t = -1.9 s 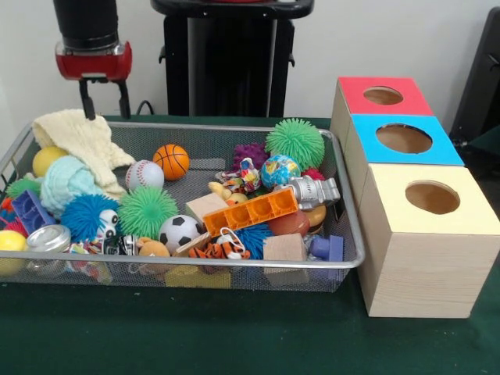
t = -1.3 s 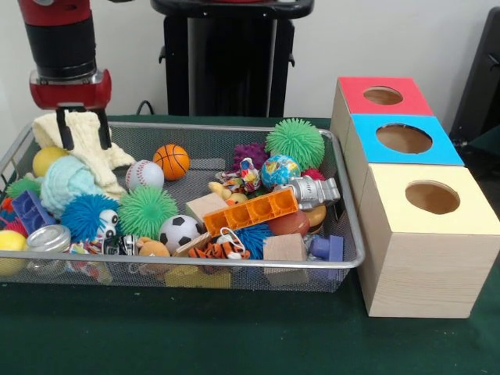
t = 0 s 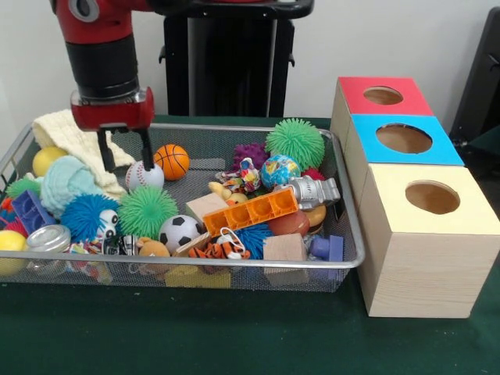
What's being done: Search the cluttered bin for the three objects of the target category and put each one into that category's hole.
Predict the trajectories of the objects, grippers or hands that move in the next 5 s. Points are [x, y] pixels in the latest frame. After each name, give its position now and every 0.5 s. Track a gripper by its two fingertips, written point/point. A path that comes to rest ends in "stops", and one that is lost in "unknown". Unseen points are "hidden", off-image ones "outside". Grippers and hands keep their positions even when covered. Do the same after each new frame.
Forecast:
small soccer ball: [180, 235] [180, 235] [180, 235] [180, 235] [181, 235] [183, 236] [189, 235] [198, 230] [185, 229] [183, 224] [183, 225]
long orange toy brick: [250, 212] [250, 212] [250, 212] [250, 212] [250, 212] [252, 212] [254, 209] [257, 203] [253, 206] stops
wooden cube: [208, 214] [208, 214] [208, 214] [208, 214] [208, 214] [208, 214] [211, 211] [216, 207] stops
gripper: [140, 169]/[112, 171] [144, 182]/[116, 185] [140, 194]/[112, 196] [151, 208]/[123, 212] [162, 225]/[136, 229] [171, 230]/[145, 235] [184, 234]/[159, 239] [214, 223]/[189, 229] [234, 229]/[211, 236] [226, 236]/[205, 247] [228, 230]/[208, 244]

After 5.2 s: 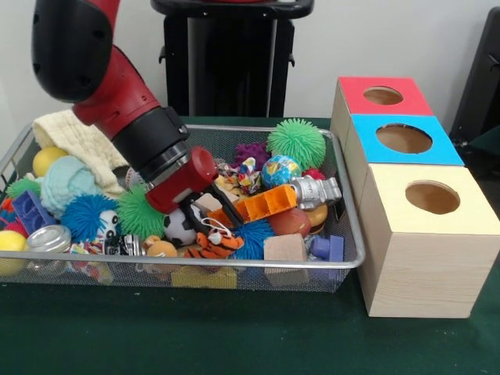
small soccer ball: [184, 225] [193, 219] [194, 217] [192, 216] [189, 212] stops
long orange toy brick: [252, 207] [262, 193] [264, 190] [264, 192] [259, 198] [259, 200] stops
wooden cube: [216, 205] [225, 201] [226, 199] [222, 196] [204, 186] [201, 185] [195, 185] stops
multicoloured cloth toy: [241, 175] [245, 173] [246, 173] [244, 172] [235, 168] [232, 168] [228, 167] stops
striped toy tiger: [216, 245] [225, 249] stops
gripper: [231, 229]/[211, 243] [254, 222]/[231, 234] [255, 219]/[232, 230] [253, 218]/[229, 228] [227, 205]/[203, 212] [221, 207]/[196, 211] [206, 205]/[181, 206] [204, 204]/[179, 205] stops

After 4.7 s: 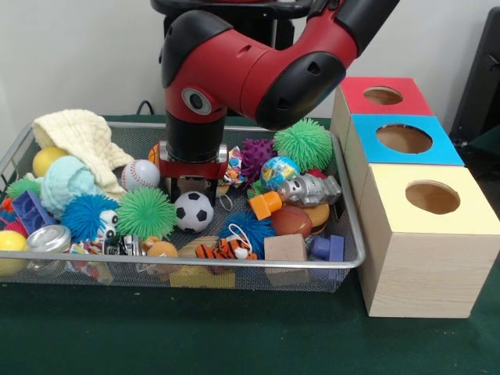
small soccer ball: [193, 212] [193, 212] [193, 212] [193, 212] [193, 212] [193, 212] [193, 212] [193, 212] [198, 212] [212, 212] [217, 213]
wooden cube: [192, 185] [192, 185] [192, 185] [191, 185] [187, 184] [179, 183] [169, 181] [165, 179] [173, 180] [191, 190] [198, 194]
white baseball: [141, 178] [141, 178] [141, 178] [140, 178] [139, 178] [137, 177] [131, 174] [127, 172] [130, 173] [137, 174] [142, 175]
small orange basketball: [166, 161] [166, 161] [166, 161] [166, 161] [165, 160] hidden hidden hidden hidden [177, 171] [178, 167]
gripper: [202, 205]/[177, 205] [202, 205]/[177, 205] [202, 205]/[177, 205] [202, 204]/[177, 204] [198, 206]/[173, 205] [188, 206]/[163, 204] [177, 201]/[152, 199] [171, 200]/[145, 197] [179, 177]/[153, 175] [196, 136]/[169, 135] [199, 146]/[172, 144]

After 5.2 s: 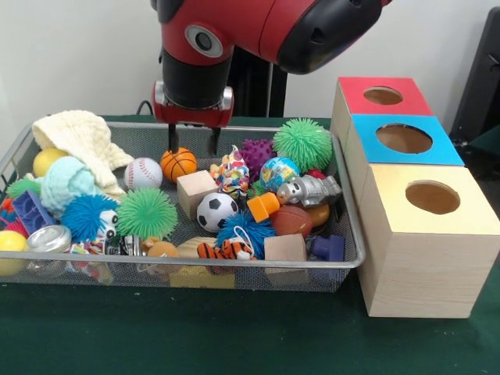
purple toy brick: [327, 256] [327, 256] [327, 256] [327, 256] [329, 256] [328, 257] [327, 257] [327, 257] [322, 256] [309, 253] [308, 254]
small soccer ball: [217, 213] [217, 213] [217, 213] [217, 213] [218, 213] [218, 213] [218, 213] [218, 213] [214, 214] [207, 214] [205, 214]
long orange toy brick: [262, 205] [262, 205] [262, 206] [262, 207] [261, 206] [259, 206] [259, 206] [259, 206] [254, 205] [242, 202] [241, 202]
brown toy football: [291, 223] [291, 223] [291, 223] [292, 222] [294, 222] [292, 223] [291, 223] [291, 223] [286, 221] [277, 218] [276, 217]
striped toy tiger: [227, 250] [227, 250] [227, 250] [227, 250] [227, 250] [227, 250] [227, 250] [227, 250] [221, 251] [209, 252] [208, 252]
blue spiky ball: [247, 235] [247, 235] [247, 235] [247, 235] [247, 235] [247, 235] [247, 235] [247, 235] [241, 235] [229, 235] [227, 234]
wooden cube: [285, 259] [285, 259] [285, 259] [288, 259] [291, 259] [289, 259] [287, 259] [287, 259] [279, 259] [262, 257] [261, 257]
gripper: [204, 154]/[176, 153] [222, 196]/[192, 196] [263, 222]/[233, 224] [303, 239]/[273, 244] [331, 244]/[302, 252] [354, 248]/[326, 257] [359, 251]/[331, 259] [358, 251]/[331, 260] [352, 247]/[325, 256] [315, 248]/[290, 255] [315, 248]/[290, 255]

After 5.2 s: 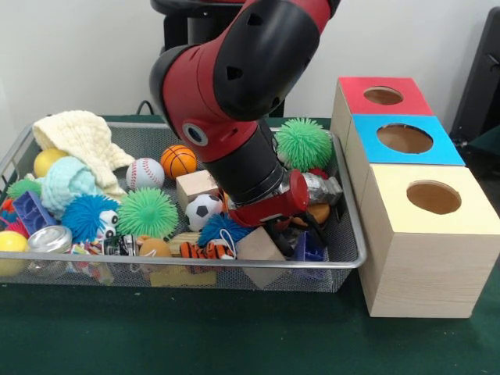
purple toy brick: [308, 254] [304, 245] [261, 227] [205, 213] [188, 218] [184, 218] [180, 218] [170, 219] [167, 217] [184, 198] [206, 152]
small soccer ball: [205, 214] [205, 213] [180, 208] [141, 196] [136, 193] [134, 192] [135, 190] [141, 184] [145, 180] [155, 175] [162, 181]
long orange toy brick: [241, 202] [234, 200] [195, 184] [148, 166] [131, 167] [128, 166] [129, 166] [132, 164] [132, 163] stops
wooden cube: [198, 194] [196, 192] [167, 187] [138, 180] hidden hidden hidden [123, 188] stops
white baseball: [145, 176] [145, 176] [130, 177] [112, 171] [108, 170] stops
small orange basketball: [178, 162] [178, 162] [159, 159] [148, 155] [142, 151] stops
multicoloured cloth toy: hidden [223, 169] [166, 153] [149, 142] [140, 139] [139, 138] [139, 138] [139, 137] [139, 137] [138, 134] [138, 132]
silver toy robot: [312, 189] [309, 186] [300, 191] [292, 201] stops
globe ball: hidden hidden hidden [207, 178] [209, 177] [209, 177] [209, 178] [208, 178] [209, 177] [219, 172] [221, 173]
brown toy football: [276, 217] [267, 212] [223, 195] hidden hidden hidden hidden [178, 190] [179, 190] [185, 175] [184, 176]
wooden cube: [261, 257] [268, 256] stops
green spiky ball: [146, 213] [146, 213] [141, 215] [127, 217] [127, 217] [124, 216] [124, 216] [125, 216] [124, 213] [133, 213] [134, 214]
gripper: [315, 248]/[290, 255] [290, 236]/[263, 241] [239, 222]/[212, 224] [192, 222]/[166, 221] [177, 227]/[150, 225] [171, 227]/[144, 224] [170, 227]/[142, 224] [154, 228]/[154, 228] [147, 225]/[147, 225] [171, 198]/[171, 198] [198, 141]/[198, 141]

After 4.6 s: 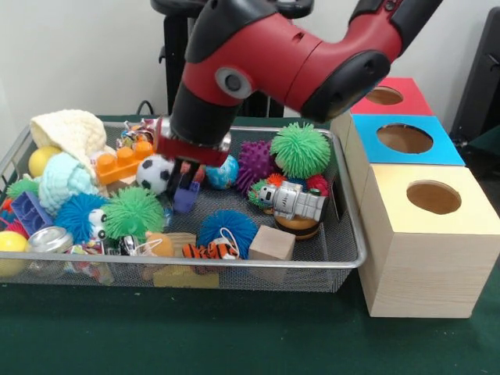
purple toy brick: [186, 196] [208, 147] [209, 138] [198, 157] [197, 164] [197, 164] [195, 172] [201, 202] [202, 209] stops
small soccer ball: [156, 175] [162, 182] [163, 182] [160, 181] [158, 182] [158, 182] [154, 184] [160, 183] [168, 185] stops
gripper: [173, 193]/[173, 193] [198, 138]/[198, 138] [200, 128]/[200, 128] [184, 152]/[183, 152] [185, 167]/[160, 161] [185, 168]/[160, 161] [179, 170]/[153, 163] [164, 187]/[137, 180] [161, 203]/[132, 196] [166, 207]/[137, 201] [172, 213]/[144, 207]

